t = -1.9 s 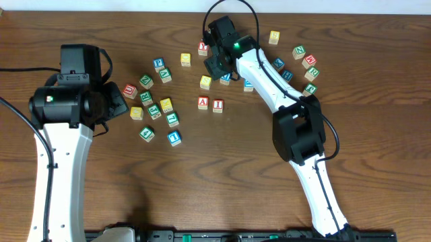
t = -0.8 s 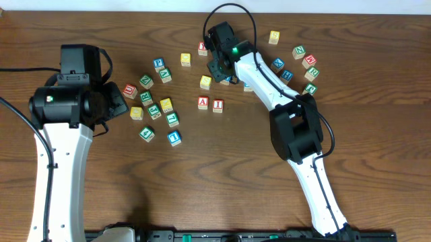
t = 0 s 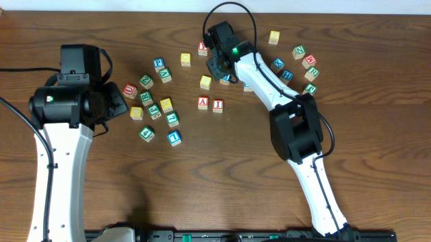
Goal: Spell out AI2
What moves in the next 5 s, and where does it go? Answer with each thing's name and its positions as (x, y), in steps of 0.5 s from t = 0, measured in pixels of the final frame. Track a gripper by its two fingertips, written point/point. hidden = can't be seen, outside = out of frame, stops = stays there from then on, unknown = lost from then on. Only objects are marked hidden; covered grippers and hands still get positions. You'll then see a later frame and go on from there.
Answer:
blue number 2 block: hidden hidden (241, 83) (240, 94) (235, 103) (233, 106) (234, 105) (236, 105) (239, 105) stops
robot's right gripper: (216, 68)/(223, 65) (217, 56)/(224, 52) (236, 79)/(242, 78) (237, 94)/(244, 93) (231, 105)/(237, 105) (232, 104)/(239, 104) (236, 103)/(242, 103) (234, 103)/(245, 103) (238, 101)/(249, 101) (239, 98)/(245, 98) (256, 95)/(256, 95)

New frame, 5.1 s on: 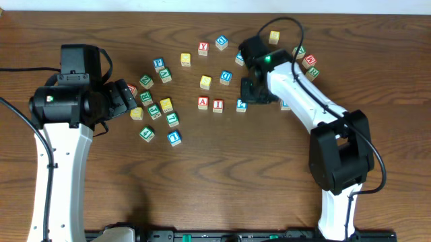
robot's left gripper: (89, 114)/(125, 99) (89, 114)/(125, 99) (89, 114)/(125, 99) (89, 114)/(125, 99) (89, 114)/(125, 99) (100, 98)/(134, 84) (171, 89)/(172, 89) (186, 94)/(187, 94) (190, 92)/(191, 92) (200, 96)/(201, 96) (200, 102)/(201, 102)
robot's right gripper: (254, 100)/(254, 100) (251, 104)/(252, 104) (247, 101)/(249, 101) (241, 83)/(245, 83) (239, 79)/(240, 80) (270, 80)/(271, 80) (276, 77)/(277, 77) (277, 74)/(279, 75) (279, 76)/(282, 76) (282, 78)/(285, 78) (283, 78)/(286, 78)

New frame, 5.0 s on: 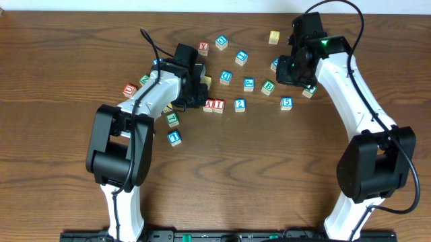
red letter A block: (209, 105) (209, 105) (216, 108) (216, 108) (218, 108) (221, 108) (221, 108) (221, 108) hidden hidden hidden
red letter I block: (219, 106) (219, 106) (226, 107) (226, 107) (228, 107) (231, 108) (231, 108) hidden hidden hidden hidden
robot's left gripper: (200, 102)/(201, 102) (203, 104)/(203, 104) (209, 107)/(210, 107) (209, 107)/(210, 107) (212, 105)/(213, 105) (215, 105)/(216, 105) (189, 91)/(189, 91) (146, 89)/(147, 89) (135, 90)/(136, 90) stops
robot's right gripper: (283, 78)/(286, 78) (283, 78)/(287, 79) (282, 79)/(287, 79) (282, 79)/(287, 80) (282, 79)/(287, 80) (282, 79)/(287, 80) (265, 81)/(270, 81) (236, 102)/(236, 102) (226, 115)/(226, 115) stops

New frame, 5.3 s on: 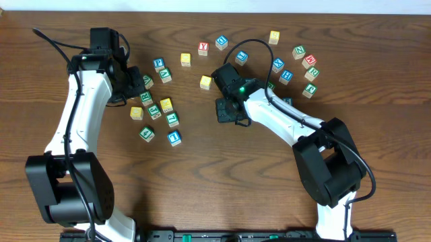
robot's right gripper: (229, 114)/(229, 114) (230, 113)/(230, 113) (230, 114)/(230, 114) (218, 119)/(218, 119) (216, 117)/(216, 117) (218, 116)/(218, 116) (222, 114)/(222, 114) (222, 113)/(222, 113) (214, 94)/(214, 94) stops

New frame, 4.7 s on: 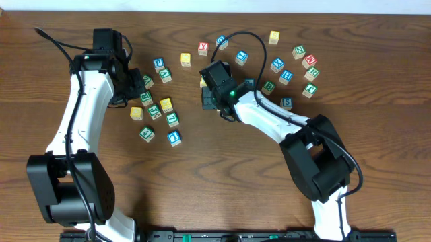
robot's right gripper: (213, 96)/(213, 96) (214, 93)/(214, 93) (216, 95)/(216, 95) (216, 95)/(216, 95) (217, 94)/(217, 94) (219, 96)/(219, 96) (215, 94)/(215, 94) (211, 101)/(211, 101) (213, 101)/(213, 101) (214, 100)/(214, 100) (223, 90)/(223, 90)

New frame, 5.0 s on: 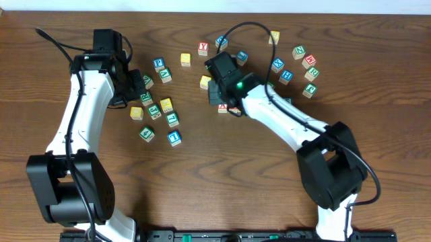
robot's right gripper: (223, 90)/(223, 90) (237, 89)/(237, 89) (241, 95)/(241, 95) (241, 96)/(241, 96) (242, 98)/(242, 98) (249, 90)/(249, 90) (258, 105)/(258, 105) (252, 104)/(252, 104) (250, 104)/(250, 104) stops

